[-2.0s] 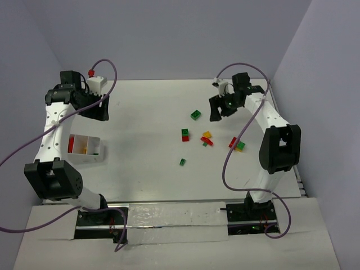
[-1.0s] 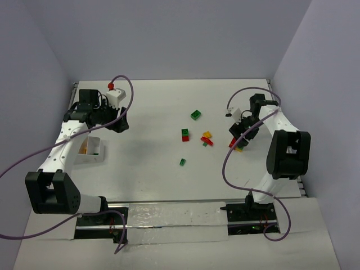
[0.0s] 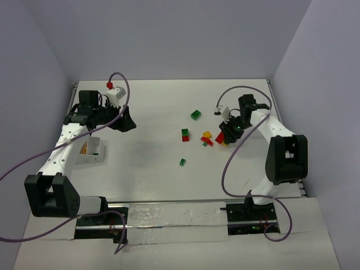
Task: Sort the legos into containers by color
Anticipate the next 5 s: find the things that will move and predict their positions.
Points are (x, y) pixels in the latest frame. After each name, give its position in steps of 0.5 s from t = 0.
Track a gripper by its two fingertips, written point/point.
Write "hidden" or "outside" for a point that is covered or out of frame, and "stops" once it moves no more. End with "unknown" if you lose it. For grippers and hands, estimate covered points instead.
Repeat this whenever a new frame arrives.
green square brick: (227, 141) (190, 144) (170, 138) (169, 137) (168, 135) (172, 139) (175, 146) stops
red rounded brick: (220, 138) (183, 139) (165, 132) (160, 132) (155, 132) (151, 135) (148, 139) (145, 141) (148, 146) stops
long yellow brick: (222, 143) (184, 146) (164, 139) (159, 139) (154, 138) (150, 141) (146, 144) (142, 144) (144, 147) stops
robot's left gripper: (126, 121)/(136, 126) (138, 128)/(147, 135) (150, 133)/(155, 138) (158, 132)/(160, 135) (157, 135)/(158, 136) (145, 141)/(147, 142) (143, 142)/(147, 144) (138, 142)/(142, 147) (143, 145)/(147, 151) stops
robot's right gripper: (225, 143)/(228, 138) (184, 147)/(185, 144) (170, 138)/(170, 137) (167, 136)/(167, 135) (166, 136)/(166, 135) (172, 138)/(175, 136) (173, 144)/(179, 141) (164, 145)/(170, 144) (152, 143)/(153, 144) (151, 144)/(152, 146) (150, 145)/(152, 146)

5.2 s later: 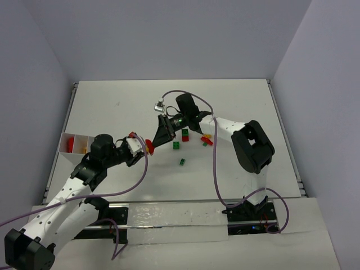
red rounded brick: (150, 147) (151, 145) (156, 139) (162, 134) (167, 129) (168, 131) (169, 133) (170, 135) hidden hidden hidden
long yellow brick: (146, 148) (147, 147) (142, 148) (137, 150) (102, 132) (92, 136) (85, 142) (78, 148) hidden hidden hidden
robot's left gripper: (144, 146)/(147, 152) (145, 145)/(148, 151) (147, 143)/(150, 148) (134, 147)/(138, 153) (99, 129)/(105, 132) (77, 136)/(83, 137) (74, 140)/(81, 141) (76, 144)/(82, 145) (73, 137)/(87, 139) (118, 123)/(127, 129) (150, 123)/(161, 130)
robot's right gripper: (152, 145)/(154, 146) (151, 143)/(153, 144) (150, 141)/(150, 143) (160, 131)/(160, 134) (165, 126)/(165, 129) (166, 131)/(167, 132) (167, 134)/(169, 135) (168, 134)/(169, 135) (167, 133)/(169, 134) (162, 121)/(164, 124) (153, 117)/(155, 123)

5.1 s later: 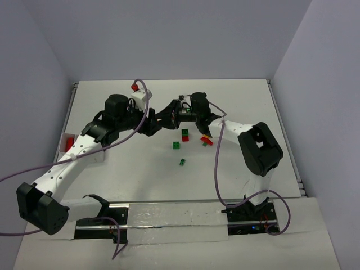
red rounded brick: hidden (155, 116) (126, 120) (86, 134) (66, 145) (62, 148) (65, 147) stops
small yellow brick: (207, 135) (207, 135) (207, 135) (207, 135) (207, 135) (207, 135) (207, 135) (207, 135) (207, 135) (207, 135) (200, 131)
robot's left gripper: (151, 121)/(161, 127) (153, 116)/(157, 118) (134, 117)/(138, 118) (84, 135)/(88, 136) (63, 145)/(68, 145) (61, 145)/(65, 145) (58, 143)/(69, 144) (58, 135)/(71, 136) (83, 114)/(96, 121) (93, 119)/(106, 126) (95, 122)/(108, 129)
robot's right gripper: (153, 117)/(154, 123) (152, 113)/(153, 119) (156, 106)/(158, 123) (162, 108)/(171, 116) (167, 117)/(178, 120) (169, 115)/(180, 119) (170, 115)/(181, 119) (173, 116)/(184, 119) (192, 127)/(204, 124) (203, 134)/(212, 131) (205, 137)/(211, 134)

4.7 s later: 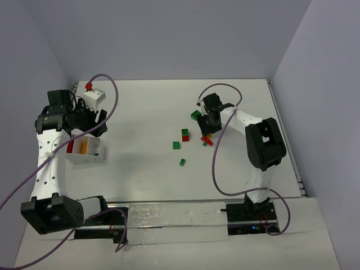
small yellow brick: (207, 135) (194, 127) (181, 119) (180, 121) (181, 123) hidden hidden hidden (181, 121) (176, 123) (167, 126)
red arch with green brick: (206, 141) (195, 135) (183, 128) (181, 130) (180, 133) (180, 134) (180, 132) (177, 134) (171, 137) stops
robot's left gripper: (95, 122)/(107, 129) (97, 123)/(109, 129) (143, 125)/(152, 133) (159, 129)/(166, 133) (170, 131)/(175, 129) (173, 134)/(178, 131) (176, 131)/(181, 127) (178, 134)/(181, 132) (165, 137)/(171, 136) (159, 133)/(168, 134) (157, 121)/(166, 134)
robot's right gripper: (203, 136)/(212, 133) (205, 136)/(211, 134) (178, 120)/(182, 119) (177, 123)/(182, 123) (177, 125)/(183, 124) (177, 125)/(183, 124) (178, 123)/(184, 122) (178, 123)/(184, 122) (179, 121)/(185, 120) (172, 122)/(176, 124) (164, 127)/(165, 129)

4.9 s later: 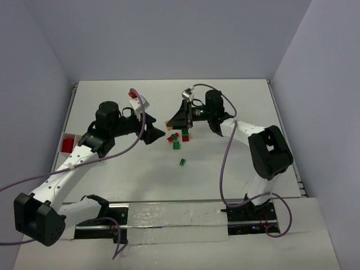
small yellow brick: (169, 125) (163, 130) (161, 128) hidden hidden (78, 146) (80, 150) stops
robot's left gripper: (156, 120)/(165, 132) (159, 121)/(167, 135) (162, 126)/(165, 132) (143, 128)/(148, 133) (86, 137)/(92, 139) (76, 146)/(83, 147) (73, 147)/(84, 148) (73, 137)/(85, 139) (83, 132)/(95, 134) (86, 131)/(98, 133) (88, 130)/(99, 132)
robot's right gripper: (166, 125)/(167, 127) (161, 131)/(161, 133) (160, 129)/(160, 132) (163, 125)/(164, 132) (167, 123)/(176, 125) (170, 128)/(179, 128) (171, 128)/(181, 128) (180, 117)/(195, 113) (190, 118)/(205, 111) (188, 115)/(202, 108) (190, 117)/(200, 112)

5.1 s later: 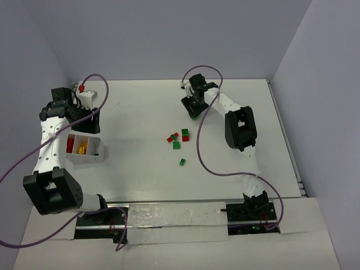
large green brick: (196, 115) (193, 117) (160, 117) (155, 125) (154, 127) (147, 129) (111, 138) (93, 146) (94, 150) hidden hidden
robot's left gripper: (88, 129)/(100, 131) (103, 122)/(113, 122) (135, 120)/(139, 116) (145, 120)/(149, 116) (152, 124)/(156, 122) (153, 127)/(155, 126) (111, 134)/(115, 134) (88, 143)/(92, 144) (87, 142)/(99, 144) (143, 140)/(151, 145) (179, 156)/(184, 163)
robot's right gripper: (191, 118)/(200, 112) (190, 120)/(197, 115) (160, 116)/(165, 110) (153, 126)/(157, 119) (152, 128)/(156, 120) (150, 132)/(158, 119) (158, 131)/(168, 119) (162, 131)/(173, 120) (165, 131)/(176, 121) (190, 122)/(204, 118) (203, 118)/(218, 117)

